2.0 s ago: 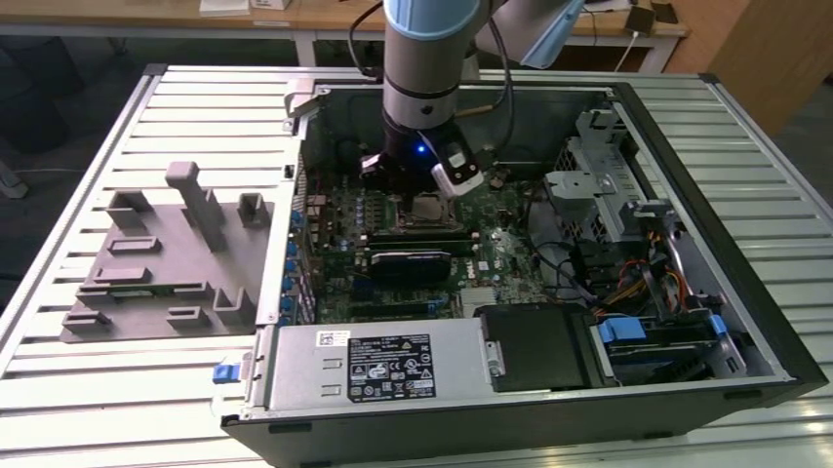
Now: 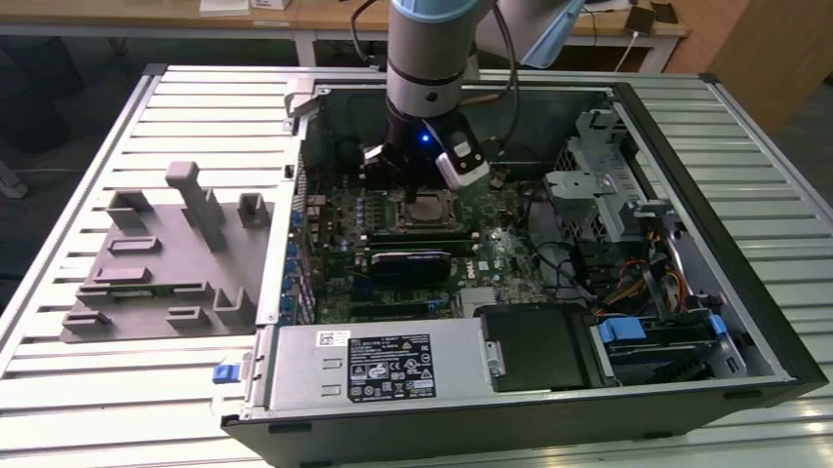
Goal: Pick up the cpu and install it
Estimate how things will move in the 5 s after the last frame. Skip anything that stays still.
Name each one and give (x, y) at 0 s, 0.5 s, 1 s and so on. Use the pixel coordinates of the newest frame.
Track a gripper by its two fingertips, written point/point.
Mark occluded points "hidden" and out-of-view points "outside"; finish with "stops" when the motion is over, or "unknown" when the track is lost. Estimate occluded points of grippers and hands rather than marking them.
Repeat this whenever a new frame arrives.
gripper: (410, 204)/(409, 204) (410, 199)/(410, 199) (411, 200)/(410, 200) (412, 200)/(411, 200) (416, 201)/(415, 201) (419, 206)/(418, 206) (422, 209)/(421, 209) (428, 209)/(427, 209) (431, 209)/(430, 209) (431, 207)/(431, 207) (432, 201)/(431, 201)

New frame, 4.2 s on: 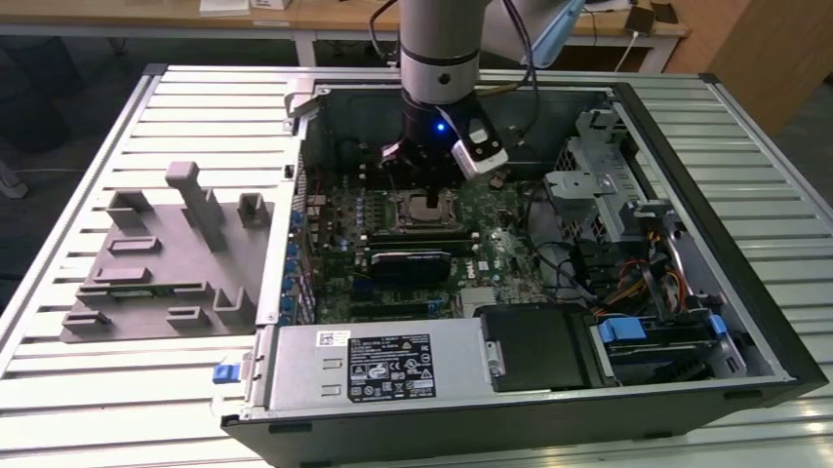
gripper: (431, 209)/(430, 209) (432, 204)/(431, 204) (432, 199)/(432, 199) (432, 198)/(432, 198) (432, 198)/(432, 198) (432, 198)/(432, 198) (429, 198)/(428, 198) (419, 198)/(418, 198) (409, 198)/(408, 198) (398, 198)/(398, 198) (392, 198)/(392, 198)

